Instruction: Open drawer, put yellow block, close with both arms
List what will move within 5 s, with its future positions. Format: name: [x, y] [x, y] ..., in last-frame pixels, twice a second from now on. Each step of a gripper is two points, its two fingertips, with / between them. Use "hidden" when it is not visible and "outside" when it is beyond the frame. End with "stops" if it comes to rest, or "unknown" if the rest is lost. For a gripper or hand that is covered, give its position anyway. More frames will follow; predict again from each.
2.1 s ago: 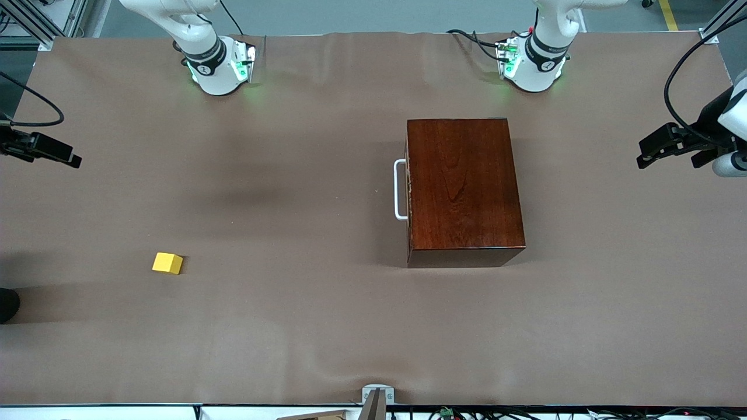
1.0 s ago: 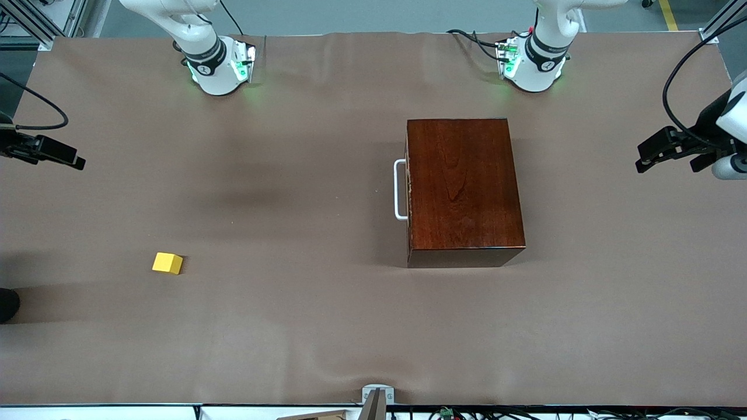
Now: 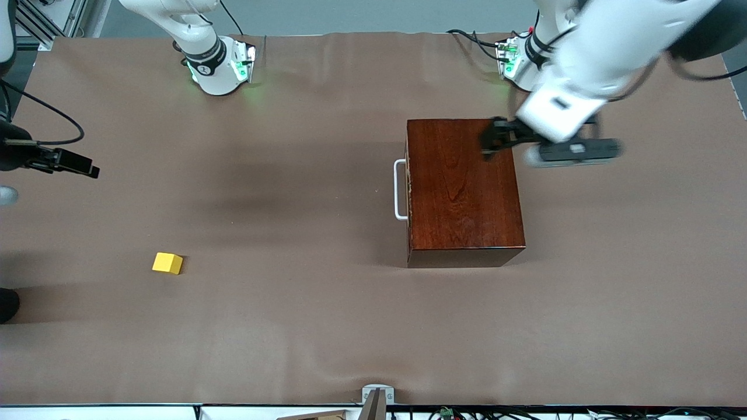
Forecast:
robot's left gripper: [488, 158]/[534, 156] [375, 152]/[417, 154] [348, 157]/[385, 159] [360, 175]/[394, 177] [362, 181]/[395, 184] [367, 186]/[399, 189] [366, 190]/[398, 191] [366, 193]/[397, 193] [363, 197]/[394, 194] [360, 198]/[392, 195] [356, 200]/[388, 197]
robot's right gripper: [55, 169]/[96, 173] [72, 182]/[113, 186] [76, 188]/[116, 191] [83, 194]/[123, 197] [90, 199]/[129, 203] [94, 213]/[133, 217] [105, 229]/[142, 232] [112, 248]/[147, 252] [121, 253]/[153, 257] [132, 258]/[164, 262] [140, 258]/[171, 262]

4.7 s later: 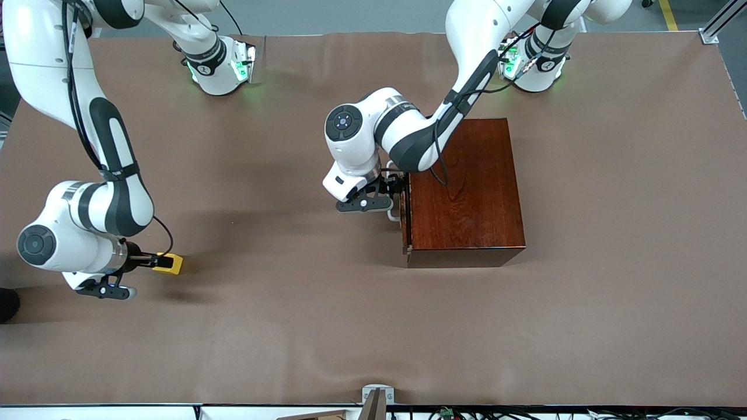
yellow block: [168, 264] [168, 264] [168, 264] [167, 264] [163, 264] [156, 257] [149, 250] [156, 235] [174, 220] [180, 217] [182, 217]
wooden drawer with white handle: [452, 191] [448, 191] [435, 191] [430, 191] [423, 191] [415, 191] [406, 191] [402, 191] [394, 191] stops
robot's left gripper: [357, 199]/[390, 196] [353, 200]/[386, 198] [340, 197]/[373, 197] [338, 197]/[370, 197] [328, 196]/[361, 197] [325, 195]/[358, 197] [317, 194]/[350, 196] [309, 192]/[342, 196] [301, 190]/[335, 194] stops
robot's right gripper: [138, 259]/[169, 263] [143, 259]/[173, 264] [149, 261]/[178, 264] [156, 262]/[174, 264] [154, 263]/[172, 264] [140, 255]/[161, 255] [136, 249]/[157, 248] [142, 237]/[164, 235] [167, 218]/[190, 211] stops

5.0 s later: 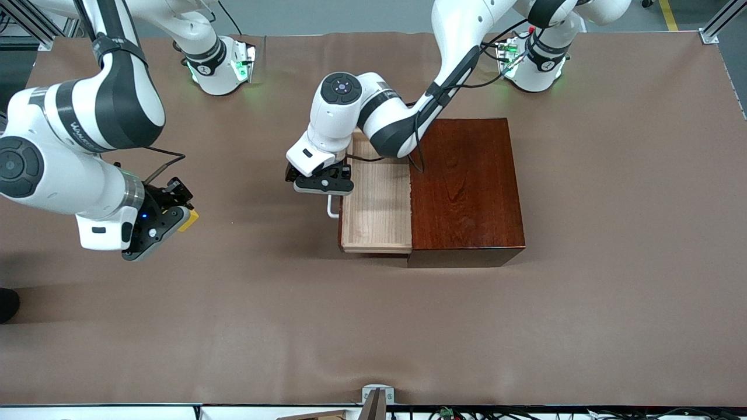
yellow block: [182, 217] [185, 216] [209, 214] [258, 205] [303, 200] [338, 198] [368, 196] [383, 192] stops
robot's left gripper: [297, 188]/[331, 190] [304, 186]/[338, 188] [310, 178]/[350, 176] [421, 151]/[467, 154] [542, 161]/[587, 167] [605, 170]/[651, 174] [608, 176]/[655, 178] stops
robot's right gripper: [170, 223]/[189, 206] [171, 223]/[189, 206] [194, 221]/[209, 202] [243, 218]/[255, 197] [314, 214]/[319, 192] [358, 202]/[357, 183] [372, 200]/[372, 181] [383, 199]/[381, 181] [383, 204]/[382, 174] [374, 205]/[376, 174] [318, 213]/[333, 179]

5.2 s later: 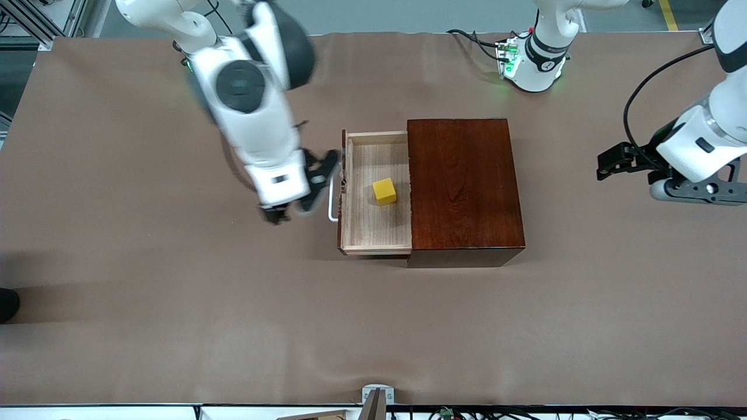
wooden drawer with white handle: [391, 192] [391, 192] [391, 192] [391, 192] [391, 192] [391, 192] [391, 192] [393, 192] [406, 191] [435, 191] [450, 191]
robot's left gripper: [600, 176]/[648, 180] [546, 166]/[594, 175] [466, 142]/[509, 159] [383, 121]/[407, 153] [313, 133]/[320, 166] [316, 164]/[315, 195] [326, 177]/[326, 208] [335, 178]/[334, 208] [352, 176]/[351, 207] [382, 181]/[382, 213] [395, 184]/[396, 216]
robot's right gripper: [284, 218]/[305, 183] [162, 240]/[198, 209] [79, 240]/[121, 218] [48, 196]/[92, 185] [58, 172]/[102, 167] [62, 158]/[106, 158] [49, 155]/[93, 156] [34, 153]/[77, 156] [30, 154]/[74, 157] [39, 162]/[83, 164] [35, 160]/[80, 163]

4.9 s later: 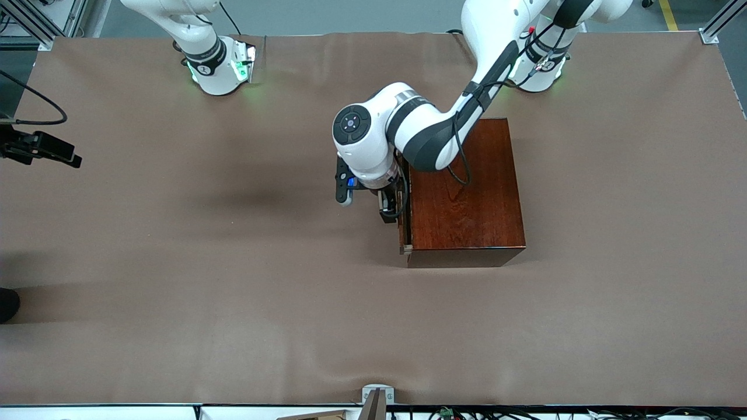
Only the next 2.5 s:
robot's left gripper: [394, 184]/[394, 216] [405, 184]/[407, 216] [389, 196]/[393, 227] [375, 201]/[403, 226] [520, 201]/[570, 213] [611, 172]/[664, 174]

